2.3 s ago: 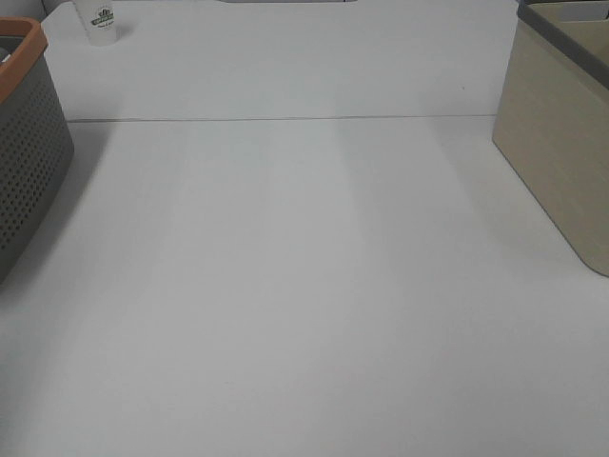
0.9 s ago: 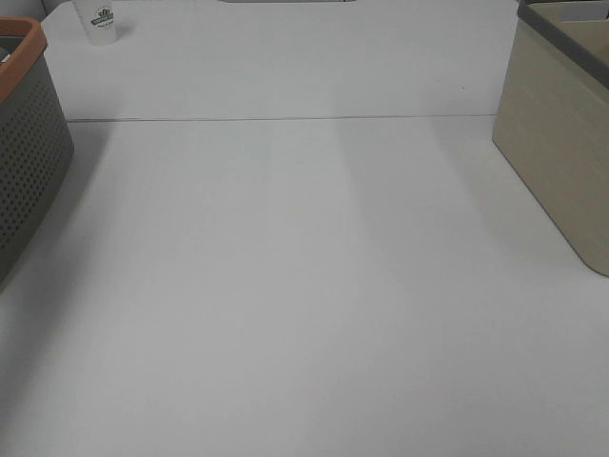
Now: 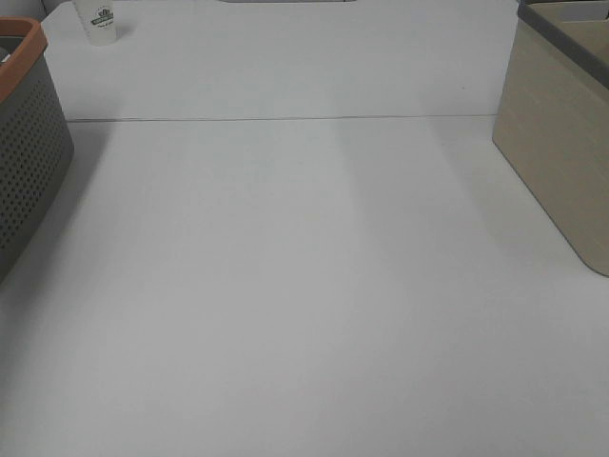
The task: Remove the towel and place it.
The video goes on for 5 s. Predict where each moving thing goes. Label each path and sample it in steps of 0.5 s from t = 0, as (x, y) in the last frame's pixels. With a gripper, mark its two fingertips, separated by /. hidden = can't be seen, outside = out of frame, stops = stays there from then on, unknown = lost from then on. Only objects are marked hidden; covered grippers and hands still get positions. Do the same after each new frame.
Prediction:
dark grey towel: hidden hidden hidden hidden hidden hidden hidden hidden hidden (169, 88) (182, 106)

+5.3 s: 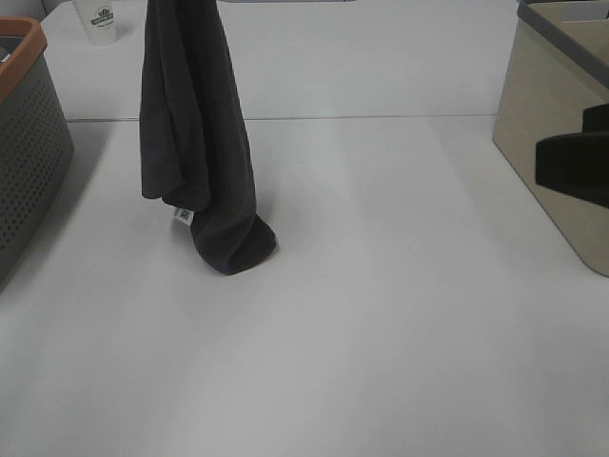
dark grey towel: (198, 129) (225, 137) (245, 144) (245, 145) (243, 146) (239, 146) (237, 145) (236, 145) (240, 147) (252, 142) (246, 134)
right gripper: (537, 168)/(538, 152) (403, 215)/(402, 202) (260, 261)/(259, 251) (221, 241)/(228, 225) (217, 233)/(232, 207) (212, 232)/(230, 205) (210, 222)/(222, 205) (212, 218)/(217, 210) (225, 219)/(228, 213) (261, 205)/(263, 200) (306, 203)/(307, 196)

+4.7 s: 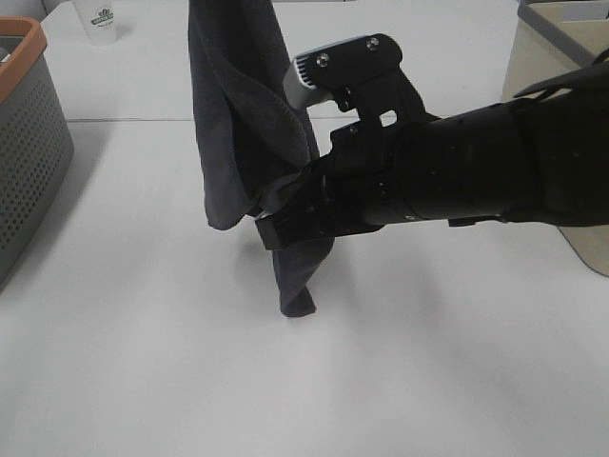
dark grey towel: (257, 139) (240, 130) (209, 112) (265, 114) (317, 109) (322, 96) (296, 77) (269, 56) (290, 69) (280, 156) (273, 193)
left gripper: outside outside outside outside outside outside outside outside (166, 4)/(164, 9) (146, 108)/(144, 115) (144, 165)/(142, 173)
right gripper: (277, 198)/(279, 192) (316, 208)/(316, 200) (291, 240)/(289, 232) (408, 186)/(408, 178) (481, 72)/(479, 66) outside outside outside (417, 36)/(414, 31) (404, 164)/(403, 157) (400, 225)/(400, 218)

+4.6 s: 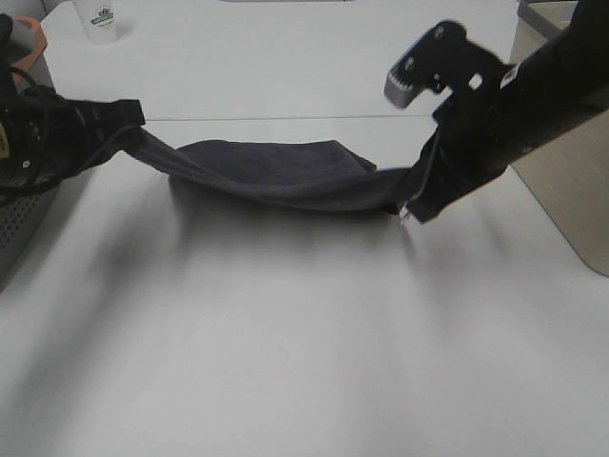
dark grey towel: (276, 175) (273, 197) (269, 219) (265, 239) (261, 248) stops
left gripper: (142, 132)/(140, 140) (144, 173)/(143, 182) (147, 215)/(145, 224) (152, 244)/(152, 254) (170, 208)/(171, 221) (176, 83)/(178, 95) outside outside outside outside outside
right gripper: (402, 193)/(401, 187) (400, 233)/(400, 226) (399, 273)/(400, 266) (397, 304)/(401, 293) (395, 287)/(406, 262) (411, 174)/(403, 162) (402, 40)/(393, 28) outside outside outside outside

